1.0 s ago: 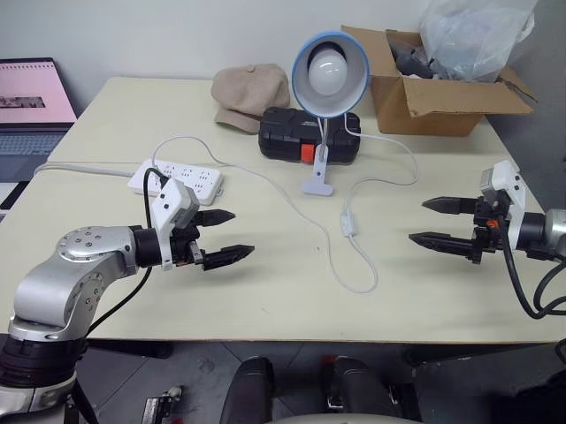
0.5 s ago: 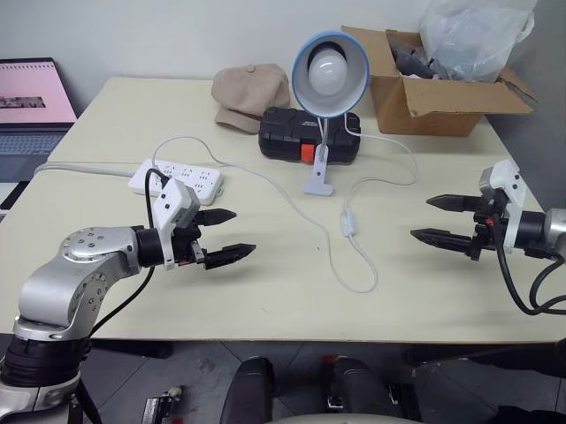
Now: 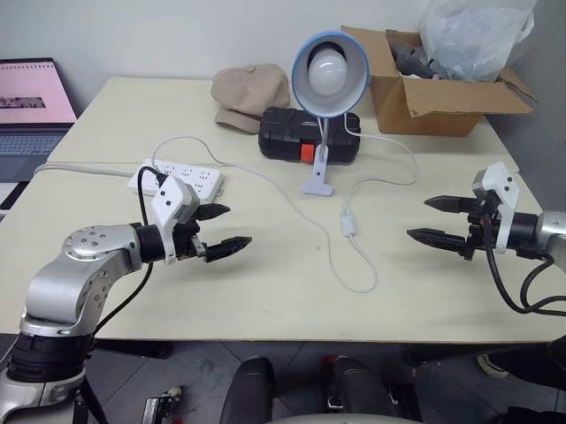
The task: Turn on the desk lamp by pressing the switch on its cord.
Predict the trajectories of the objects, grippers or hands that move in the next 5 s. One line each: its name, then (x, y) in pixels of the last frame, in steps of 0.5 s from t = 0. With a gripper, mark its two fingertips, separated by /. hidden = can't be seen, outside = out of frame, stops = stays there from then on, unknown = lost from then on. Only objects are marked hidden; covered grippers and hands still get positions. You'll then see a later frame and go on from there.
white inline cord switch: (348, 223) (348, 223) (348, 223) (348, 223) (348, 221) (348, 218) (346, 187) (338, 182) (336, 184) (331, 187) (326, 184)
left gripper: (231, 208)/(252, 238) (248, 201)/(268, 234) (263, 216)/(279, 254) (268, 226)/(283, 265) (265, 225)/(280, 263) (263, 224)/(278, 261) (273, 194)/(294, 220) (304, 188)/(324, 207) (311, 184)/(331, 202) (320, 184)/(336, 199) (325, 188)/(341, 201)
right gripper: (424, 202)/(407, 231) (405, 204)/(386, 225) (348, 216)/(340, 215) (341, 216)/(330, 212) (341, 214)/(333, 210) (341, 211)/(336, 207) (339, 175)/(335, 171) (330, 167)/(325, 162) (327, 170)/(322, 165) (321, 172)/(316, 168) (315, 169)/(310, 164)

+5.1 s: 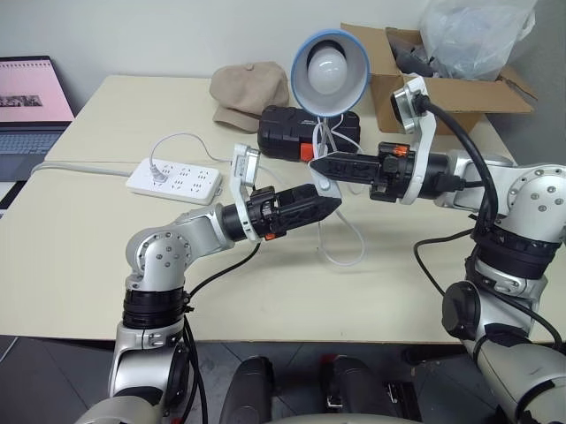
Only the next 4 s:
white inline cord switch: (325, 184) (327, 185) (329, 187) (328, 187) (328, 186) (328, 189) (338, 207) (338, 220) (326, 219)
left gripper: (325, 189)/(342, 201) (325, 189)/(341, 200) (325, 189)/(340, 196) (329, 189)/(338, 190) (329, 189)/(337, 191) (318, 197)/(330, 208) (290, 226)/(303, 262) (271, 235)/(282, 274) (249, 225)/(264, 262)
right gripper: (314, 169)/(309, 163) (315, 170)/(310, 165) (316, 171)/(312, 166) (316, 171)/(311, 166) (316, 170)/(311, 164) (316, 174)/(312, 169) (330, 194)/(326, 189) (338, 207)/(332, 203) (367, 189)/(344, 207)

